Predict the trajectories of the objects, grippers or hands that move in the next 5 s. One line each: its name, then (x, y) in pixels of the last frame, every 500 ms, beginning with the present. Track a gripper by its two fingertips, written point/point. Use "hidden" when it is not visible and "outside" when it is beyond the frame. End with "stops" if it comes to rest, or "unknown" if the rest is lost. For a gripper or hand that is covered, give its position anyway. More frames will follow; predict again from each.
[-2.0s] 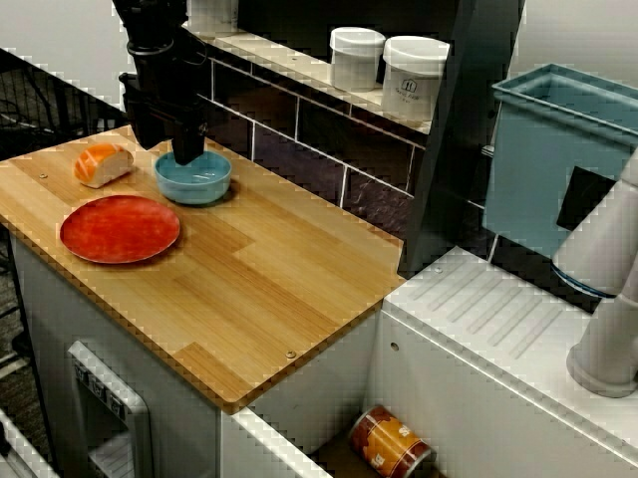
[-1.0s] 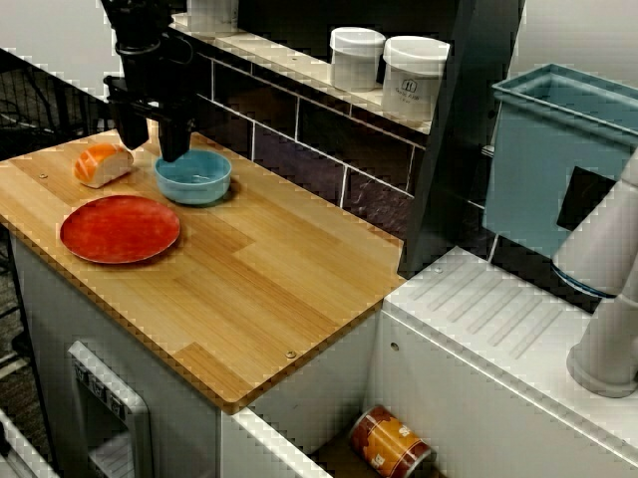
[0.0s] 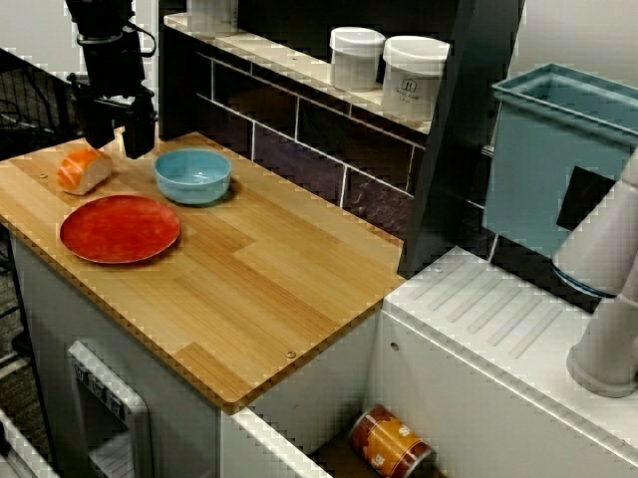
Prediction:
salmon sushi toy: (85, 171) (85, 171) (85, 171) (85, 171) (85, 171) (87, 170) (92, 160) (115, 145) (128, 161) (135, 183) (128, 197)
black robot gripper: (99, 144)/(138, 155) (85, 139)/(122, 150) (69, 137)/(106, 150) (64, 149)/(101, 164) (65, 153)/(100, 170) (69, 161)/(102, 180) (75, 150)/(106, 170) (96, 136)/(128, 155) (110, 151)/(141, 172) (118, 174)/(149, 196) (112, 187)/(142, 210)

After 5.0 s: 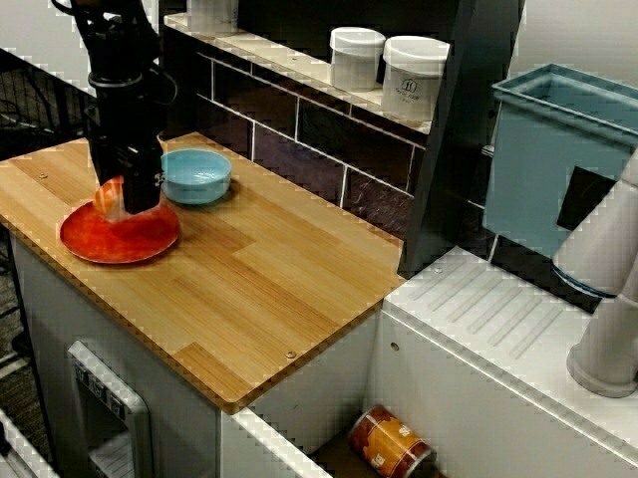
salmon sushi toy: (128, 197) (117, 215) (120, 221) stops
light blue bowl: (193, 176) (193, 176) (193, 176) (193, 176) (193, 176) (194, 176) (194, 176) (204, 179) (205, 187) (212, 212) (218, 237)
black robot gripper: (112, 187)/(142, 210) (103, 200)/(135, 225) (123, 191)/(157, 214) (160, 178)/(191, 199) (197, 165)/(224, 184) (202, 172)/(228, 194) (207, 179)/(232, 204) (213, 183)/(240, 221) (209, 198)/(236, 238) (214, 228)/(243, 266) (218, 258)/(250, 295)

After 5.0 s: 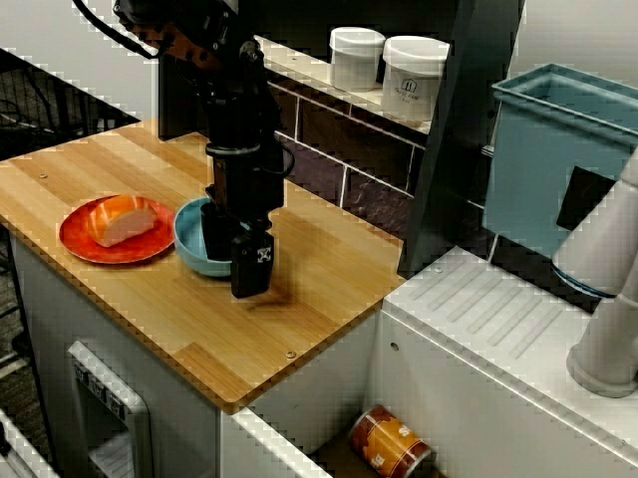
light blue bowl: (218, 237) (237, 268) (238, 283) stops
black robot gripper: (218, 258)/(250, 295) (238, 291)/(266, 331) (241, 302)/(266, 347) (229, 246)/(259, 266) (192, 190)/(225, 212) (135, 155)/(171, 177) (98, 169)/(133, 190) (85, 183)/(122, 199) (91, 192)/(128, 207) (95, 197)/(134, 214) (94, 213)/(136, 233)

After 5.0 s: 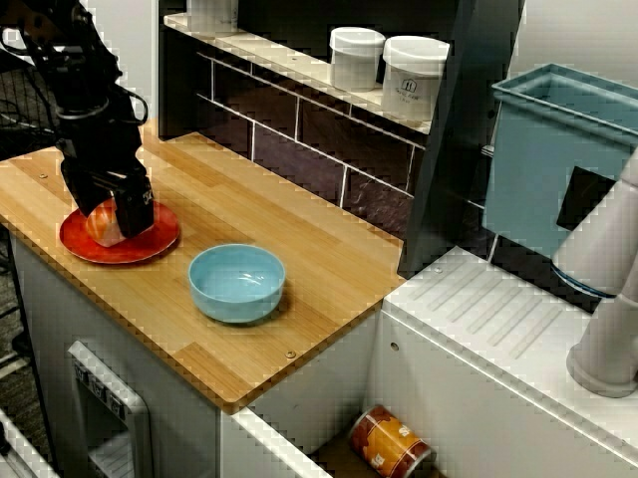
salmon sushi toy: (120, 219) (125, 192) (137, 157) (132, 163) (135, 169) (140, 176) stops
black robot gripper: (94, 213)/(136, 233) (102, 188)/(142, 206) (115, 155)/(152, 170) (112, 161)/(147, 177) (114, 164)/(150, 179) (121, 163)/(160, 178) (143, 148)/(179, 162) (166, 171)/(202, 191) (164, 204)/(202, 228) (164, 236)/(207, 261) (170, 257)/(217, 281)

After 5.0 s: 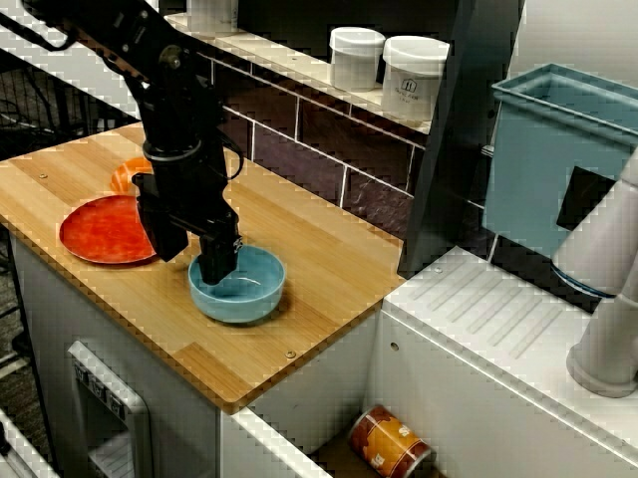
light blue bowl: (237, 284) (234, 274) (229, 258) (233, 187) (245, 179) (239, 196) (235, 206) stops
black robot gripper: (170, 257)/(217, 281) (181, 255)/(215, 273) (187, 243)/(202, 253) (190, 180)/(207, 187) (204, 174)/(221, 181) (197, 177)/(221, 183) (187, 173)/(219, 180) (169, 161)/(208, 172) (142, 158)/(176, 173) (119, 157)/(152, 172) (117, 162)/(151, 178)

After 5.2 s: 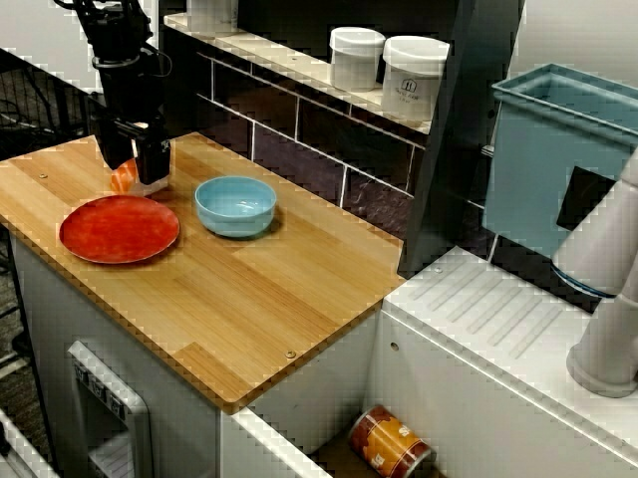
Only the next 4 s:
salmon sushi toy: (141, 176) (139, 172) (141, 157) (165, 143) (170, 144) (181, 177) (204, 229) (211, 256) (216, 258)
black robot gripper: (119, 165)/(153, 181) (121, 164)/(151, 181) (122, 147)/(153, 162) (147, 131)/(175, 149) (151, 129)/(176, 152) (164, 160)/(183, 186) (190, 214)/(205, 243) (198, 240)/(213, 270) (197, 237)/(216, 267)

